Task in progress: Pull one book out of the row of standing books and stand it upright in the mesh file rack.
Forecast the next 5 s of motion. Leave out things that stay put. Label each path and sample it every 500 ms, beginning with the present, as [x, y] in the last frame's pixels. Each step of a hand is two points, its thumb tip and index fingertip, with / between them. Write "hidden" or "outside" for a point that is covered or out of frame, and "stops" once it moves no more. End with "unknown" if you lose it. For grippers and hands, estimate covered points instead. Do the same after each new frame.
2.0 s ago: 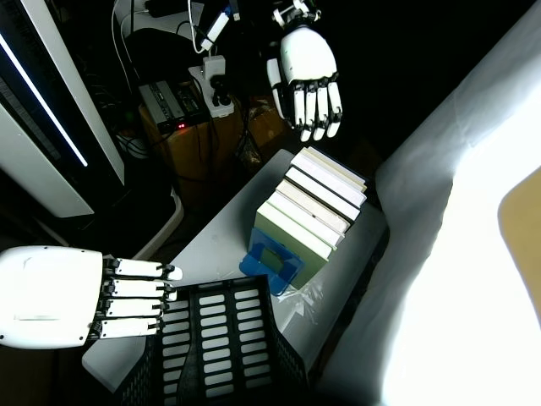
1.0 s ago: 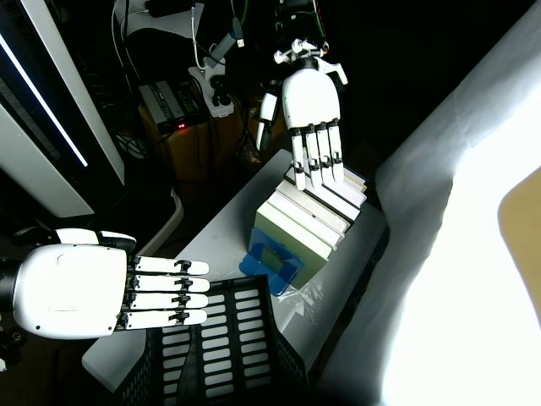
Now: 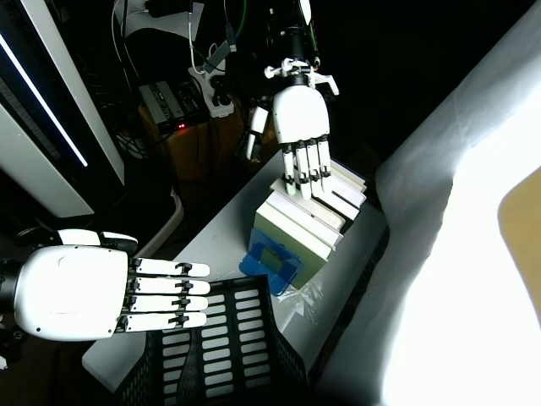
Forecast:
beige hardcover book: [299, 222] [285, 211] [271, 202] stops
left robot hand: [138, 244]/[210, 271] [136, 247]/[207, 274] [134, 249]/[205, 277] [135, 244]/[206, 272] [137, 239]/[207, 266] [167, 204]/[234, 217] [205, 177]/[255, 181] [226, 167]/[267, 163] [234, 164]/[273, 150] [240, 165]/[280, 147] [244, 168]/[286, 150]
right robot hand: [249, 159]/[292, 194] [232, 142]/[270, 180] [212, 125]/[243, 167] [216, 118]/[246, 161] [221, 111]/[250, 154] [255, 91]/[302, 115] [282, 72]/[338, 77] [293, 66]/[349, 63] [298, 69]/[353, 64] [303, 69]/[357, 61] [310, 67]/[362, 57]

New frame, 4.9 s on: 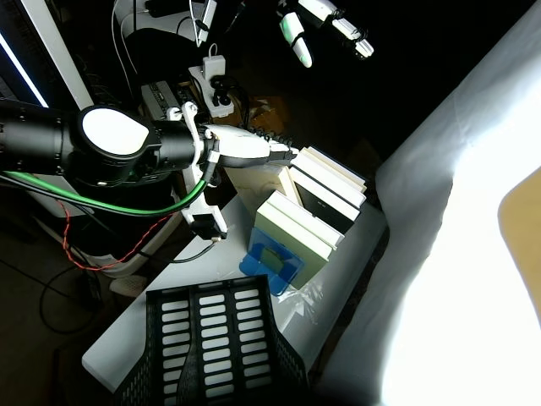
left robot hand: [243, 167]/[286, 150] [245, 171]/[289, 153] [243, 173]/[287, 155] [237, 175]/[281, 157] [241, 181]/[286, 160] [242, 183]/[287, 163] [242, 184]/[274, 170] [242, 182]/[270, 171] [243, 180]/[271, 169] [245, 176]/[274, 166] [248, 173]/[276, 163]
right robot hand: [309, 67]/[362, 58] [314, 66]/[364, 55] [317, 63]/[365, 51] [319, 60]/[367, 47] stops

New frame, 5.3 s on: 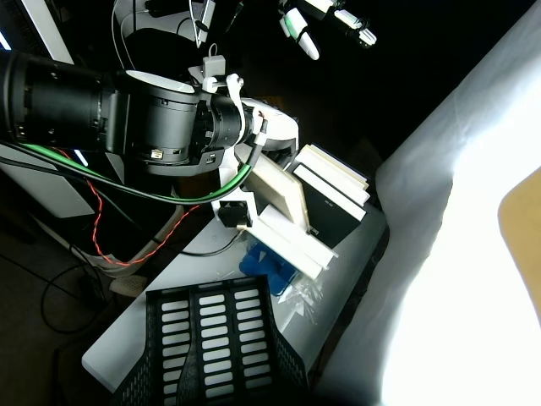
beige hardcover book: [272, 191] [283, 191] [294, 189] [289, 205] [265, 251] [247, 273] [240, 288] [230, 309] [225, 327] [232, 330] [238, 342]
left robot hand: [249, 171]/[277, 161] [260, 171]/[292, 159] [267, 167]/[304, 156] [265, 178]/[309, 168] [242, 219]/[293, 217] [223, 237]/[279, 236] [216, 250]/[271, 249] [208, 269]/[258, 270] [205, 289]/[251, 288] [212, 295]/[254, 294] [219, 306]/[261, 306]
right robot hand: [317, 59]/[366, 47] [316, 60]/[366, 47] [317, 61]/[368, 48] [316, 63]/[367, 51] [315, 65]/[366, 54] [315, 65]/[365, 53] [314, 66]/[365, 53] [313, 66]/[364, 54] [311, 68]/[362, 56] [309, 70]/[361, 60] [309, 70]/[361, 61]

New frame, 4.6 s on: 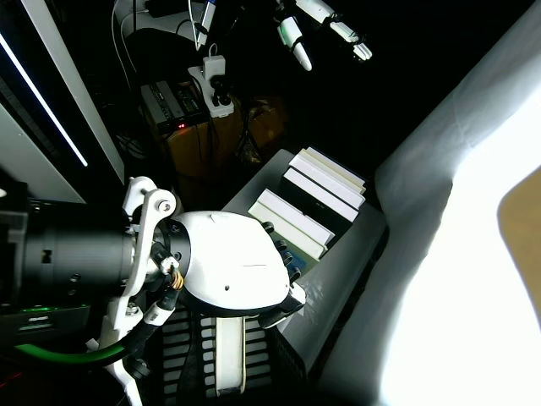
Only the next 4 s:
beige hardcover book: [231, 332] [240, 344] [241, 357] [245, 359] [241, 359] [245, 351] [250, 332] stops
left robot hand: [211, 296]/[253, 296] [221, 309]/[263, 309] [222, 330]/[265, 332] [226, 334]/[288, 331] [220, 336]/[290, 333] [220, 330]/[292, 329] [218, 315]/[294, 315] [208, 237]/[324, 257] [191, 204]/[290, 226]
right robot hand: [309, 70]/[361, 60] [309, 70]/[361, 61] [311, 70]/[362, 60] [310, 70]/[362, 61] [310, 72]/[362, 62] [309, 72]/[361, 63] [310, 72]/[361, 63] [309, 74]/[362, 65] [299, 89]/[355, 85]

